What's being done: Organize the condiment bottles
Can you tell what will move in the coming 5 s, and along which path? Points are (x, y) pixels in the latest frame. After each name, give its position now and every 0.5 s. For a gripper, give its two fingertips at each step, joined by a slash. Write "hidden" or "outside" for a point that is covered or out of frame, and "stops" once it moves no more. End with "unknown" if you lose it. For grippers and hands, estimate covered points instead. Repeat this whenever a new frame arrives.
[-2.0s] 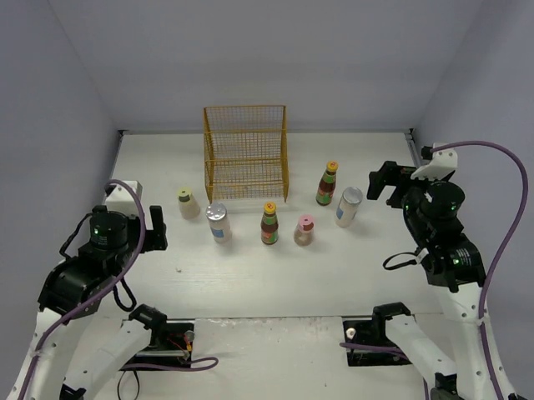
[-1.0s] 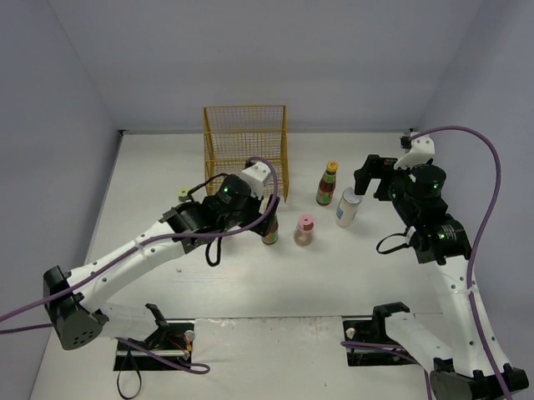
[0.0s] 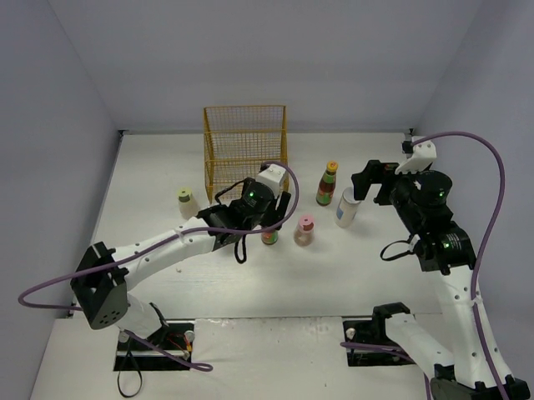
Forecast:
yellow-capped red sauce bottle: (270, 223) (269, 223) (267, 219) (252, 172) (230, 124) (227, 109) (225, 104) (224, 103) (226, 108) (228, 118) (230, 135)
robot's left gripper: (265, 204)/(284, 212) (270, 207)/(281, 212) (267, 206)/(275, 210) (251, 134)/(261, 137) (229, 101)/(240, 103) (225, 86)/(236, 88) (220, 79)/(230, 81) (221, 80)/(230, 81) (221, 81)/(230, 82) (227, 96)/(236, 97) (227, 115)/(235, 115)
robot's right gripper: (353, 176)/(386, 175) (352, 179)/(384, 178) (352, 182)/(384, 181) (341, 191)/(371, 190) (341, 194)/(371, 191) (339, 196)/(369, 193) (336, 201)/(365, 197) (333, 202)/(361, 198) (331, 205)/(359, 201) (329, 206)/(358, 202) (328, 209)/(356, 205)

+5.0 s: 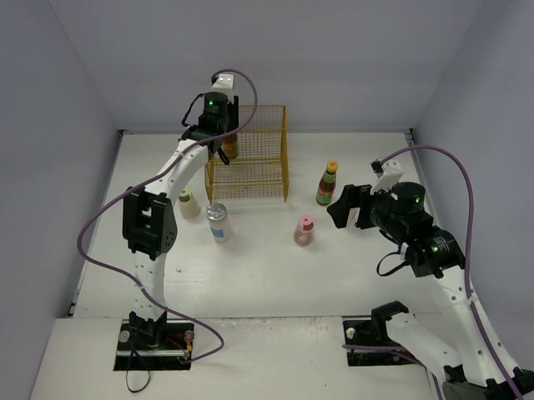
yellow-capped red sauce bottle: (326, 183) (326, 183) (326, 183) (326, 183) (326, 183) (326, 183) (326, 183) (326, 178) (323, 135) (287, 97) (267, 110)
robot's left gripper: (227, 114)/(235, 115) (229, 121)/(237, 121) (222, 118)/(244, 119) (201, 106)/(227, 106) (184, 179)/(209, 181) (171, 192)/(197, 194) (170, 197)/(196, 199) (169, 196)/(196, 199) (168, 196)/(195, 198) (168, 197)/(195, 199) (166, 206)/(193, 206)
robot's right gripper: (328, 209)/(357, 205) (328, 210)/(356, 205) (333, 206)/(362, 203) (332, 187)/(360, 187) (326, 174)/(348, 175) (323, 172)/(341, 172) (325, 167)/(337, 167) (325, 169)/(334, 169) (324, 112)/(334, 110) (282, 80)/(291, 77) (260, 97)/(268, 94)

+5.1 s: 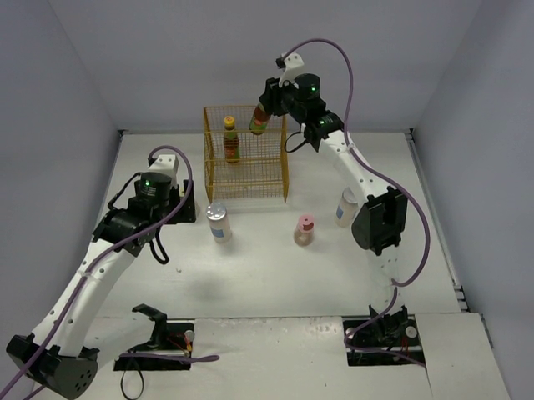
yellow-capped red sauce bottle: (264, 112) (263, 130) (261, 135) stops
silver-lidded white shaker with blue label: (219, 223) (219, 223) (219, 223) (219, 223) (219, 223) (219, 223) (219, 223) (221, 208) (225, 161) (226, 143) (225, 140)
robot's left gripper: (165, 208)/(192, 208) (164, 211)/(191, 211) (163, 217)/(189, 217) (162, 219)/(189, 218) (162, 219)/(189, 218) (189, 215)/(213, 216) (208, 216)/(230, 219) (213, 214)/(229, 217) (216, 156)/(234, 159) (221, 132)/(238, 134) (222, 136)/(238, 139)
robot's right gripper: (260, 97)/(268, 94) (257, 115)/(265, 112) (255, 123)/(263, 121) (251, 119)/(262, 116) (242, 119)/(263, 112) (250, 117)/(275, 105) (271, 143)/(295, 133) (286, 140)/(311, 132) (300, 137)/(325, 129) (311, 150)/(336, 144) (317, 156)/(344, 150)

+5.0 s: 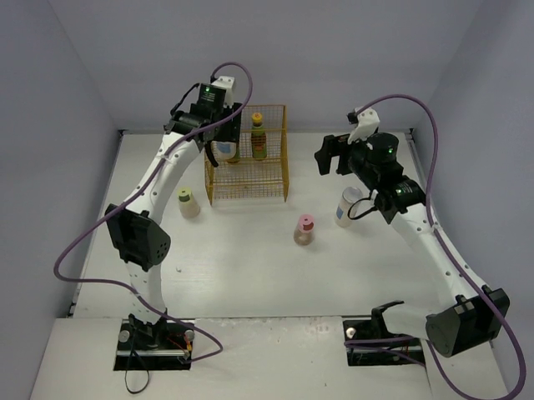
silver-lidded white shaker with blue label: (225, 138) (226, 154) (226, 159) stops
silver-lidded white shaker with blue label: (348, 207) (348, 207) (348, 207) (348, 207) (348, 207) (348, 207) (336, 149) (292, 140) (269, 138) (268, 147) (266, 155)
robot's left gripper: (221, 133)/(237, 135) (224, 145)/(239, 147) (221, 153)/(237, 154) (221, 152)/(243, 153) (216, 146)/(239, 147) (203, 153)/(228, 153) (194, 174)/(220, 175) (179, 192)/(205, 193) (169, 203)/(196, 205) (170, 209)/(196, 211) (170, 209)/(197, 210)
robot's right gripper: (316, 155)/(342, 148) (330, 166)/(361, 165) (338, 178)/(369, 179) (339, 184)/(369, 186) (342, 190)/(370, 195) (341, 198)/(357, 201) (333, 157)/(351, 158) (287, 131)/(304, 130) (265, 130)/(280, 128) (262, 139)/(277, 137) (257, 148)/(273, 145)

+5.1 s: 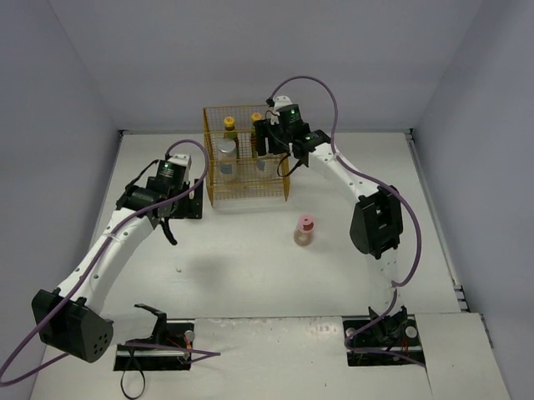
pink-capped spice jar: (305, 230) (305, 230) (305, 230) (305, 230) (304, 229) (296, 214) (277, 170) (273, 168) (270, 171) (269, 179) (269, 179)
robot's left gripper: (170, 210)/(197, 211) (172, 208)/(198, 209) (178, 206)/(204, 207) (180, 199)/(206, 201) (181, 198)/(207, 200) (181, 197)/(207, 198) (181, 197)/(207, 198) (178, 199)/(204, 200) (177, 202)/(203, 202) stops
robot's right gripper: (256, 148)/(274, 144) (255, 143)/(279, 137) (285, 176)/(311, 168) (292, 212)/(316, 206) (294, 224)/(313, 220) (288, 207)/(301, 203) (268, 167)/(281, 164) (267, 162)/(280, 159) (263, 164)/(276, 162) (261, 171)/(273, 169) (259, 174)/(278, 171)

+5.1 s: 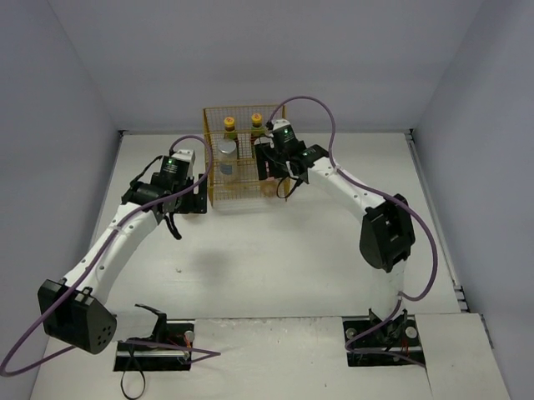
pale-yellow-capped spice jar: (189, 203) (189, 203) (189, 203) (190, 189) (203, 168) (233, 167) (239, 171) (241, 178) stops
robot's left gripper: (176, 204)/(202, 205) (176, 202)/(201, 201) (173, 191)/(196, 187) (181, 195)/(193, 193) (196, 156)/(210, 154) (228, 159)/(242, 158) (235, 163)/(248, 162) (236, 172)/(249, 172) (230, 175)/(251, 175) (208, 173)/(231, 171) (165, 188)/(194, 182)
robot's right gripper: (259, 174)/(279, 170) (279, 169)/(303, 163) (297, 183)/(321, 177) (303, 182)/(328, 178) (305, 181)/(329, 177) (308, 182)/(333, 178) (314, 187)/(340, 183) (317, 193)/(343, 189) (321, 195)/(347, 191) (321, 199)/(351, 193) (312, 178)/(341, 173)

